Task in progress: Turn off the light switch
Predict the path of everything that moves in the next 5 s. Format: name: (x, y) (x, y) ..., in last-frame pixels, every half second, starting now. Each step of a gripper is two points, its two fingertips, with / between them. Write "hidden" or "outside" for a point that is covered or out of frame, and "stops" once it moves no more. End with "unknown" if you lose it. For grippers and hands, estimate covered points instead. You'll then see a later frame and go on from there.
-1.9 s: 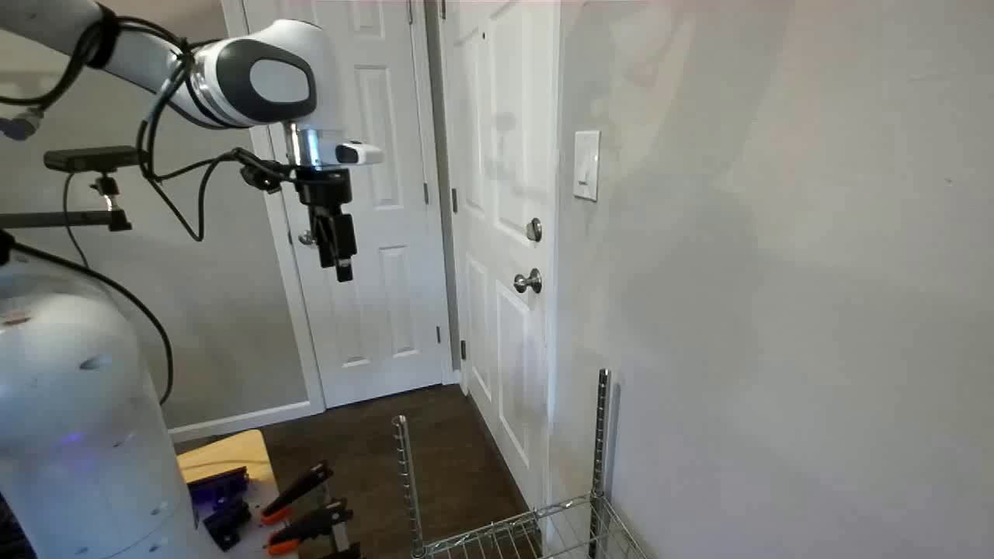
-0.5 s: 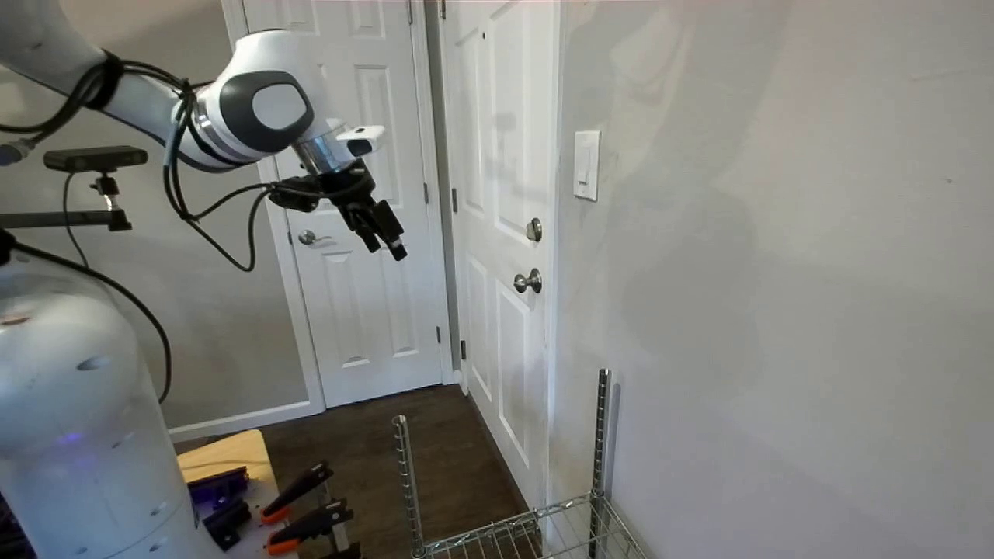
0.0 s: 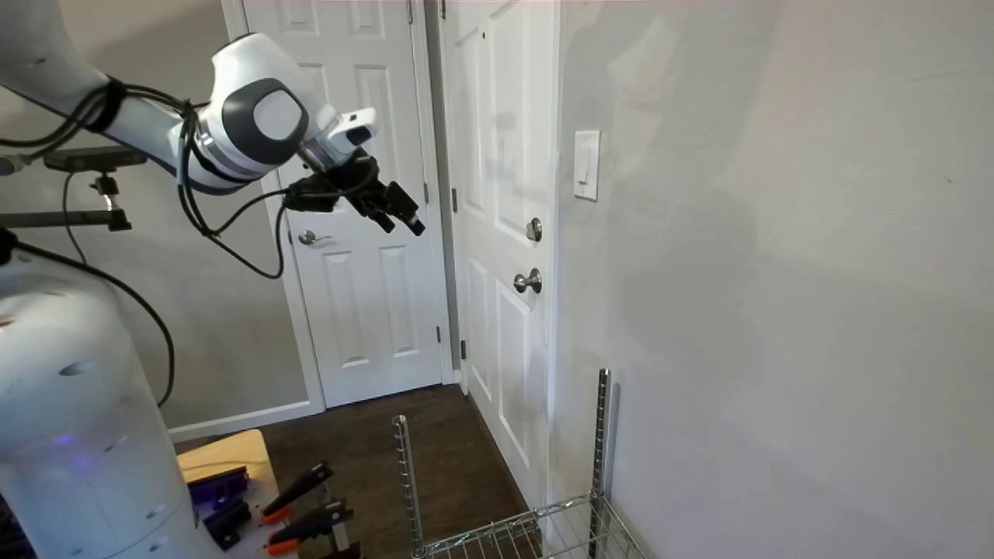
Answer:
gripper: (420, 232)/(393, 229) (437, 209)/(412, 205) (449, 201)/(427, 195) (451, 191)/(430, 185) (447, 198)/(426, 192) (455, 200)/(434, 193) (485, 196)/(467, 189) (488, 212)/(474, 208) (484, 215)/(471, 212) (482, 213)/(468, 210) (493, 207)/(479, 204)

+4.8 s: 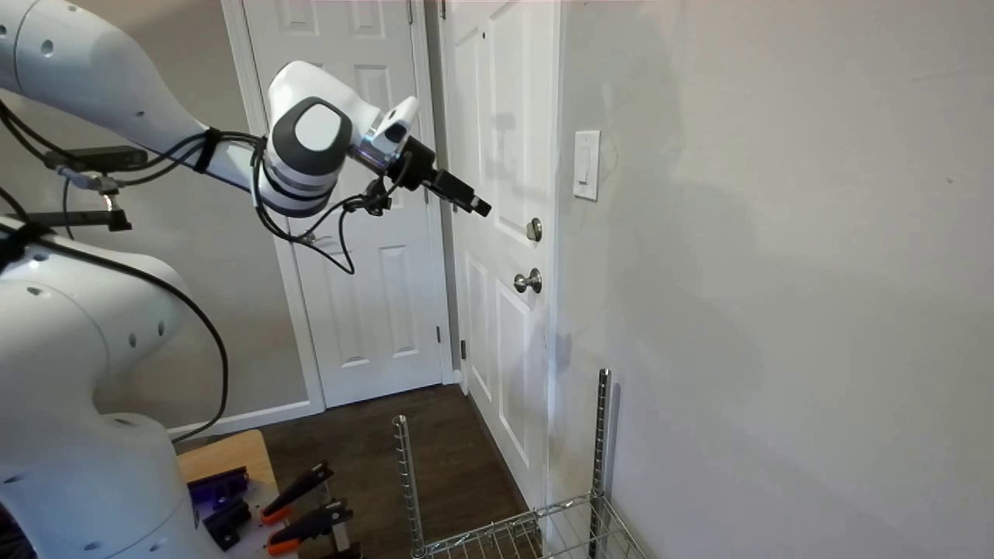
gripper: (487, 212)/(473, 208) (501, 201)/(486, 199) (509, 190)/(492, 190) (521, 179)/(503, 180) (536, 172)/(517, 174) (548, 175)/(528, 176) (553, 175)/(533, 176) (553, 175)/(533, 176) (553, 175)/(532, 177) (560, 171)/(539, 173) (569, 170)/(548, 172)

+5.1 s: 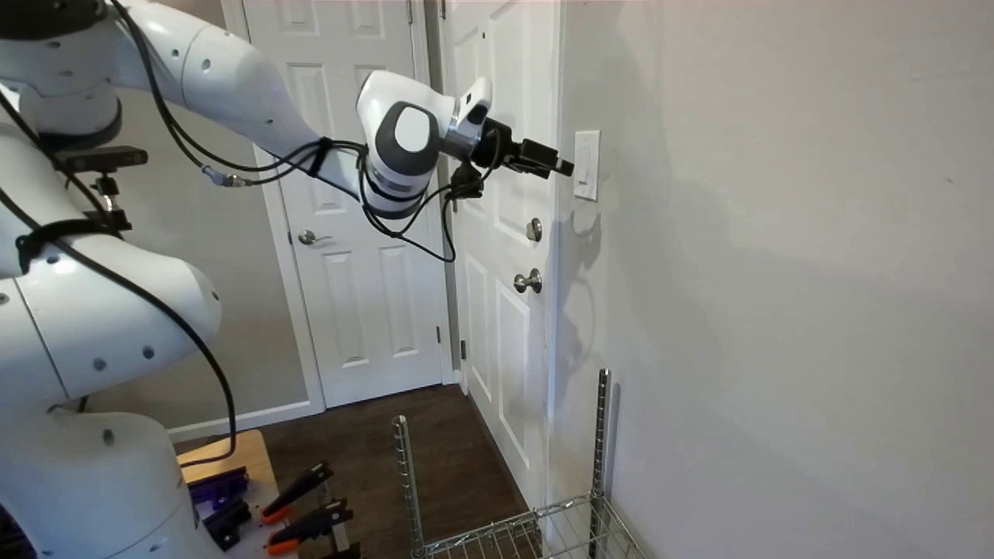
gripper: (570, 171)/(549, 173) (582, 169)/(561, 172) (591, 172)/(570, 176) (597, 174)/(575, 178) (601, 175)/(578, 178) (601, 166)/(578, 169) (598, 161)/(576, 165) (597, 166)/(574, 169) (601, 175)/(578, 177) (609, 182)/(586, 185) (611, 183)/(587, 186)

